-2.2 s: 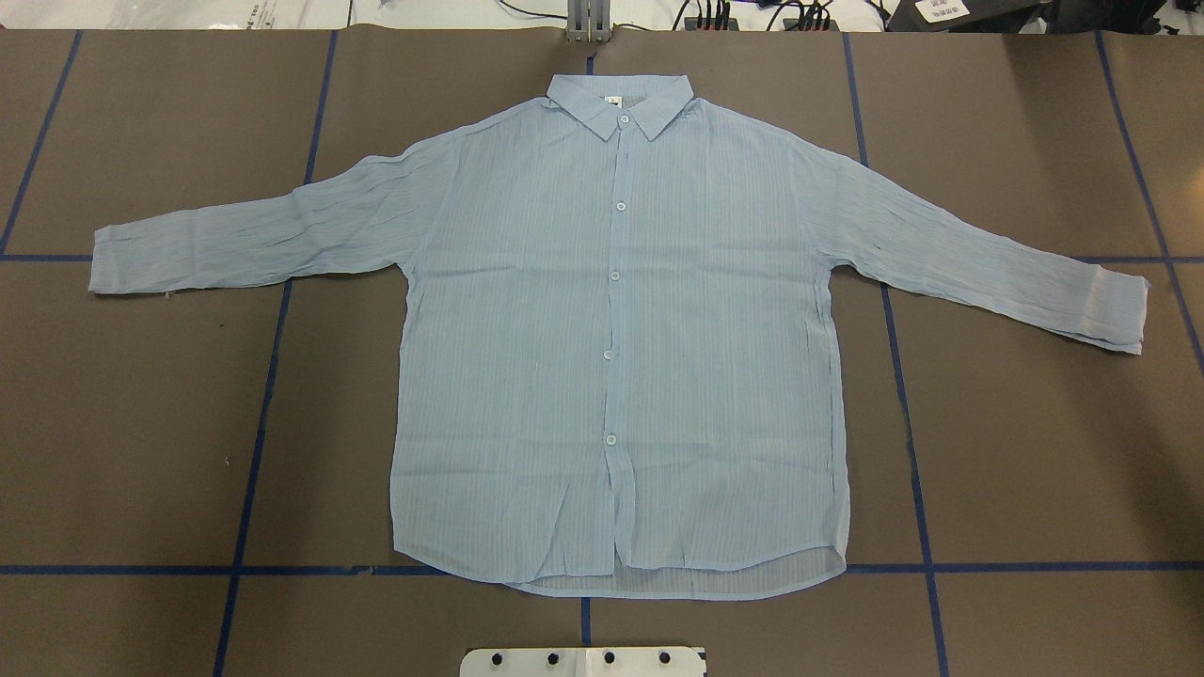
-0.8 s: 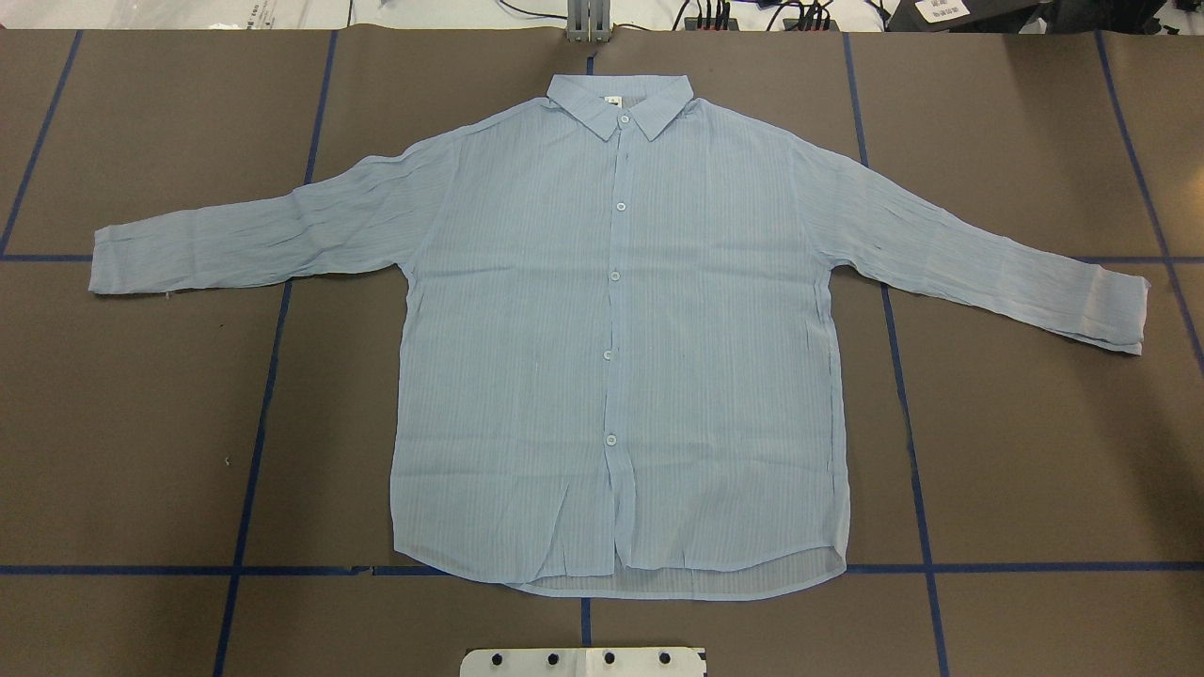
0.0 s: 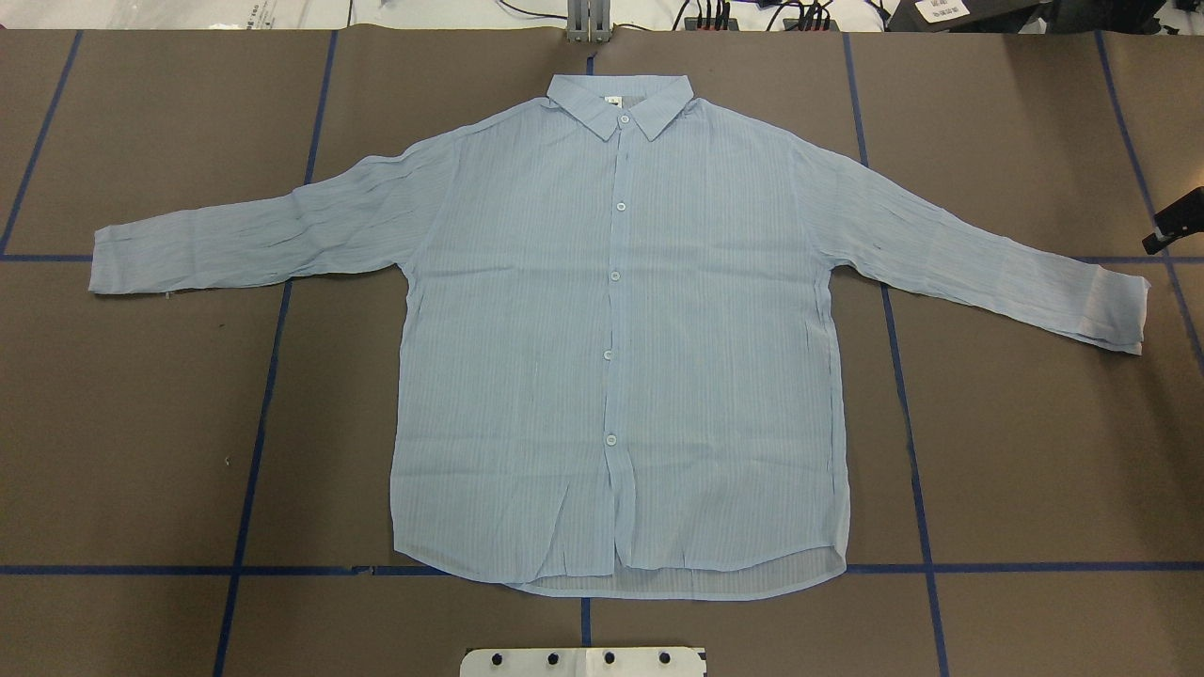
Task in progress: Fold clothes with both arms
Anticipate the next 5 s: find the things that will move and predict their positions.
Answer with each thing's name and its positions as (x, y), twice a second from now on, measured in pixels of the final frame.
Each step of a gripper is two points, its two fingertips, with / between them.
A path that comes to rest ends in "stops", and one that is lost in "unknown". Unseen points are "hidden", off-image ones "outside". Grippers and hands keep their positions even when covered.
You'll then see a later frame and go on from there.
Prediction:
robot's right gripper: (1148, 250)/outside (1122, 276)/(1179, 276) (1111, 276)/(1169, 277) (1111, 276)/(1168, 280) (1113, 277)/(1168, 286) (1114, 278)/(1162, 288) (1113, 274)/(1156, 285) (1122, 277)/(1160, 286) (1127, 275)/(1148, 280) (1121, 275)/(1155, 284) (1116, 278)/(1158, 290)

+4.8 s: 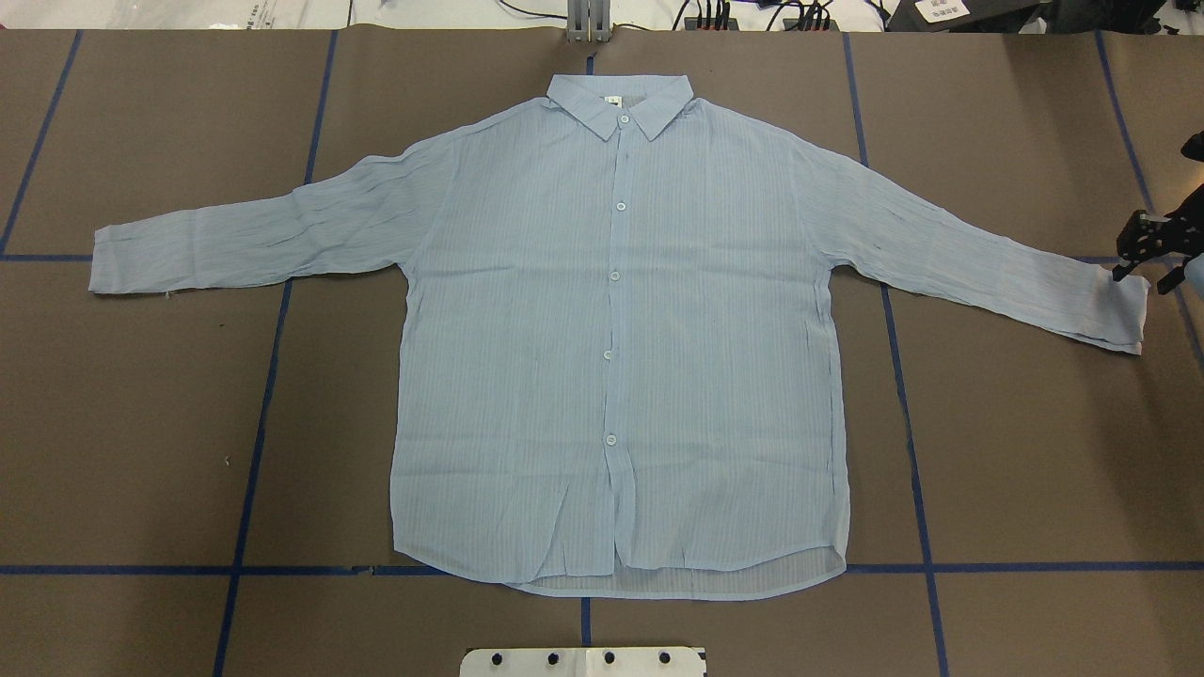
light blue button-up shirt: (617, 335) (617, 335) (617, 335) (617, 335) (610, 335) (603, 335) (591, 335) (582, 335) stops
robot's left gripper: outside outside outside outside outside outside outside outside outside outside (23, 232)/(84, 234)
robot's right gripper: (1117, 277)/(1159, 288) (1117, 280)/(1156, 291) (1120, 282)/(1151, 291) (1132, 286)/(1133, 286) (1122, 254)/(1123, 255) (978, 226)/(978, 227) (755, 176)/(755, 177) (578, 169)/(578, 170) (544, 192)/(544, 192) (498, 196)/(525, 226) (474, 155)/(521, 211)

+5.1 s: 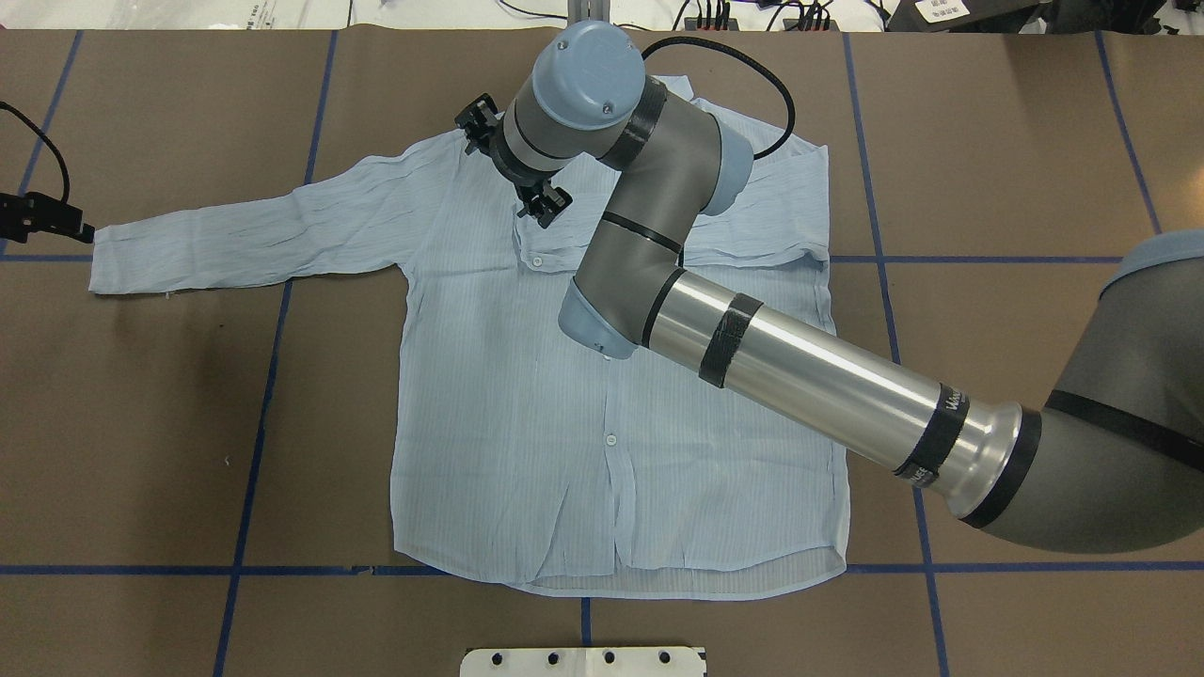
light blue button-up shirt: (579, 335) (579, 335) (579, 335) (579, 335) (579, 335) (579, 335) (582, 335) (592, 336) (605, 338) (613, 341) (620, 344)
robot's left gripper: (30, 235)/(90, 236) (70, 264)/(120, 263) (68, 279)/(111, 277) (73, 282)/(110, 281) (82, 286)/(114, 286) (89, 289)/(111, 288) (109, 287)/(109, 287) (170, 247)/(170, 247) (359, 196)/(359, 196) (572, 187)/(573, 187) (669, 195)/(670, 194)
robot's right gripper: (476, 154)/(524, 210) (494, 157)/(541, 213) (496, 158)/(543, 214) (503, 155)/(550, 211) (531, 156)/(576, 213) (533, 156)/(579, 212) (545, 151)/(591, 209) (642, 152)/(690, 204) (808, 169)/(861, 206) (889, 187)/(943, 218) (896, 189)/(951, 220)

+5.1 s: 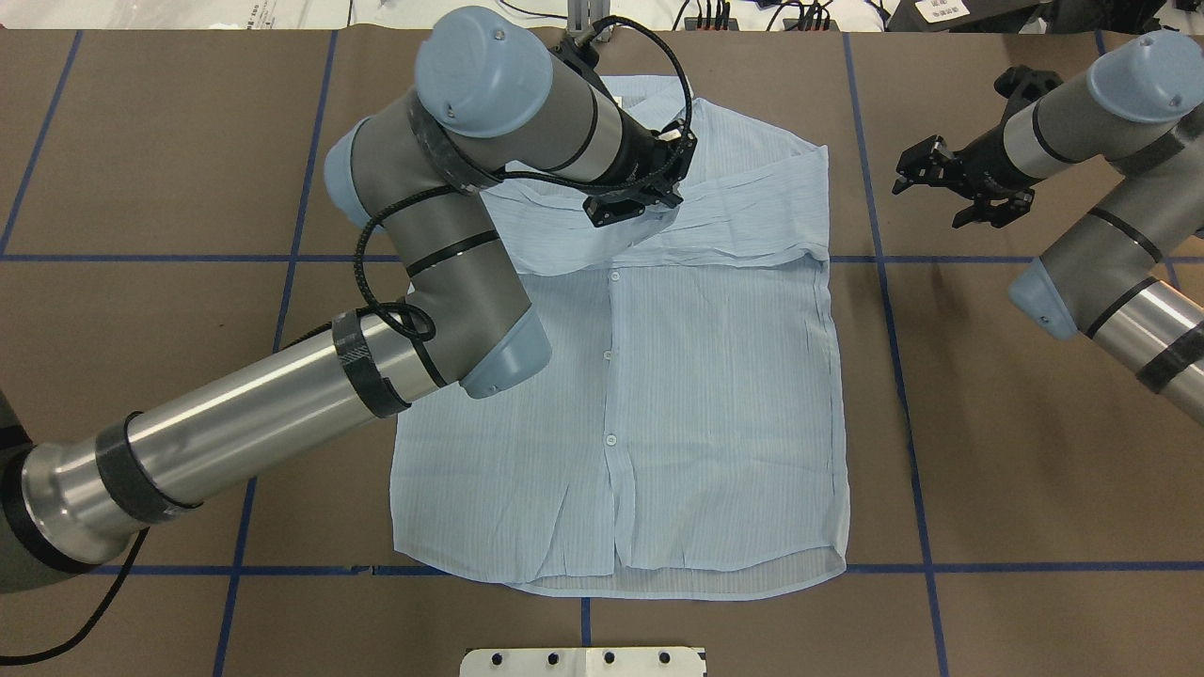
robot's left gripper: (674, 198)/(674, 198) (717, 221)/(717, 221) (742, 242)/(759, 230) (718, 257)/(769, 221) (568, 300)/(620, 276) (524, 308)/(576, 286) (519, 309)/(570, 287) stops
robot's right gripper: (897, 189)/(952, 220) (910, 201)/(965, 231) (925, 216)/(980, 247) (889, 279)/(945, 313) (847, 405)/(905, 450) (809, 509)/(871, 553) (807, 543)/(848, 570) (820, 529)/(855, 552) (827, 540)/(839, 548) (821, 549)/(839, 561) (820, 552)/(843, 566)

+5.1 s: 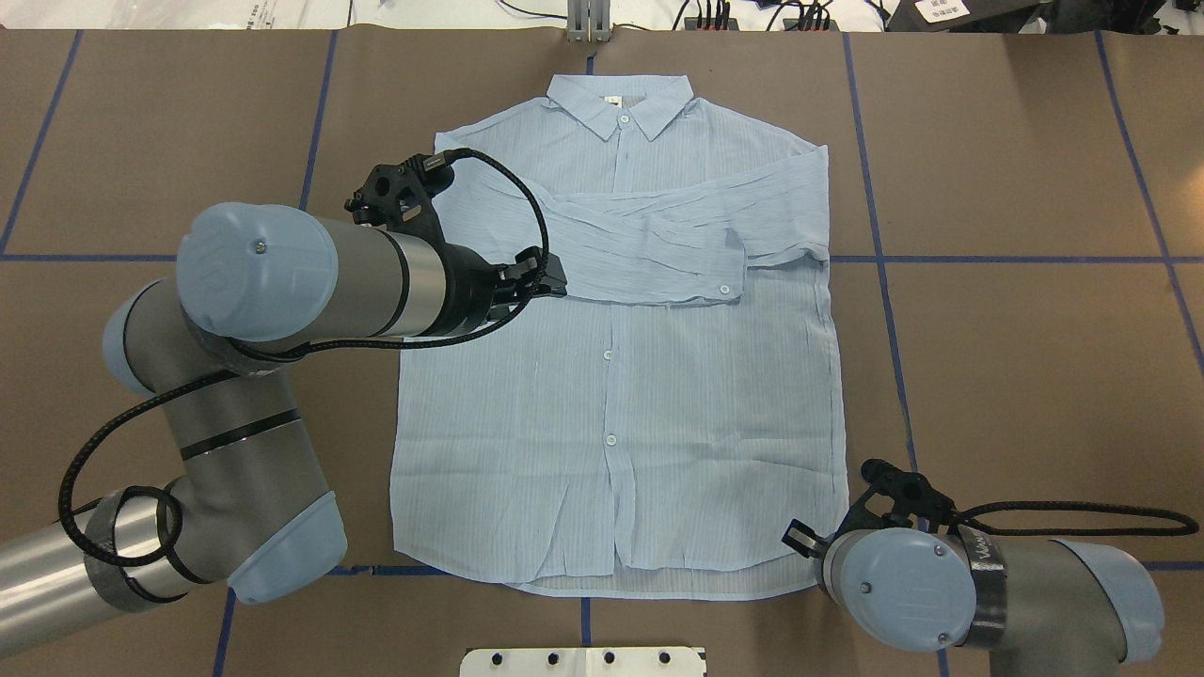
light blue button-up shirt: (621, 344) (621, 344) (621, 344) (621, 344) (621, 344) (621, 344) (621, 344) (621, 344) (621, 344) (625, 357) (626, 391)
robot's left gripper: (510, 310)/(560, 288) (511, 310)/(561, 288) (490, 322)/(537, 300) (445, 353)/(492, 332) (389, 471)/(435, 452) (384, 550)/(427, 531) (388, 552)/(423, 537) (389, 544)/(419, 531) (401, 542)/(401, 542) (398, 550)/(398, 550) (377, 536)/(377, 536)
robot's right gripper: (821, 553)/(843, 566) (834, 561)/(834, 561) (836, 554)/(836, 554) (848, 553)/(848, 553) (848, 568)/(848, 568) (842, 573)/(842, 573) (843, 573)/(843, 573) (846, 571)/(846, 571) (844, 570)/(844, 570) (855, 571)/(855, 571) (886, 581)/(886, 581)

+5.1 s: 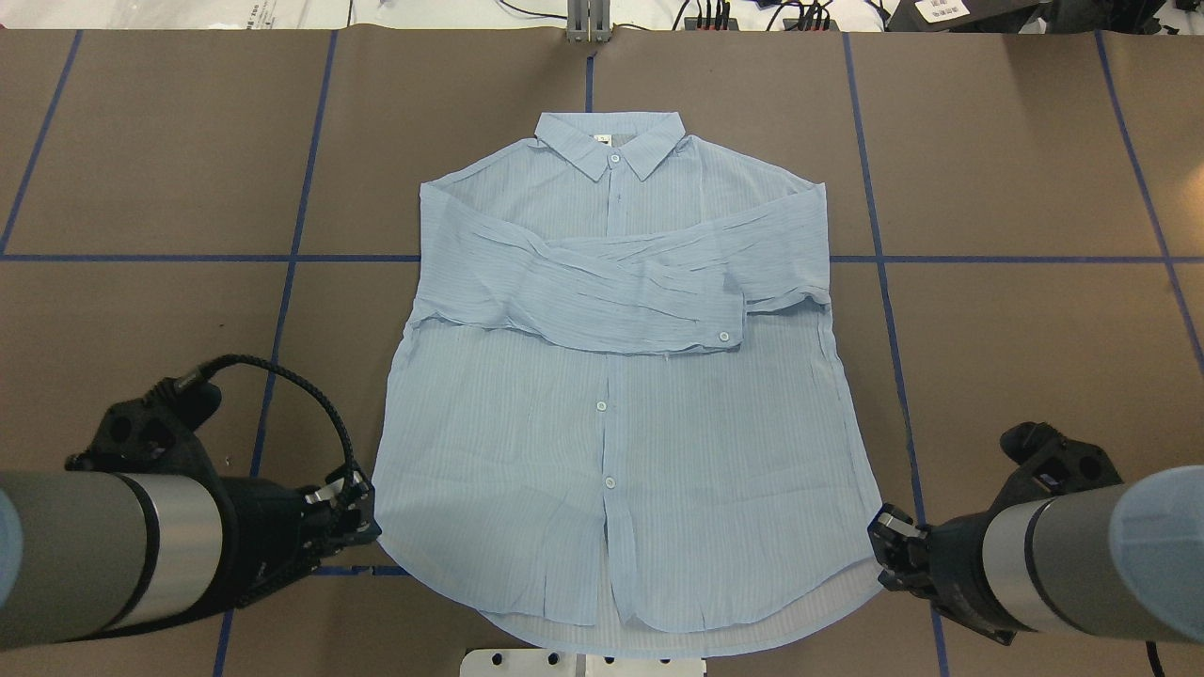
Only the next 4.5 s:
light blue button-up shirt: (626, 395) (624, 340) (621, 287) (619, 272) (619, 264) (619, 259) stops
robot's left gripper: (372, 524)/(372, 524) (380, 379)/(380, 379) (395, 259)/(395, 259) (412, 204)/(412, 204) (431, 176)/(431, 176) (427, 163)/(427, 163) (431, 163)/(431, 163) (425, 166)/(431, 162) (411, 169)/(427, 158) (401, 173)/(417, 162)
robot's right gripper: (885, 572)/(885, 572) (872, 429)/(872, 429) (864, 310)/(864, 310) (838, 231)/(838, 231) (820, 186)/(820, 186) (819, 174)/(819, 174) (823, 174)/(823, 174) (820, 173)/(822, 176) (823, 167)/(851, 205) (834, 232)/(874, 289)

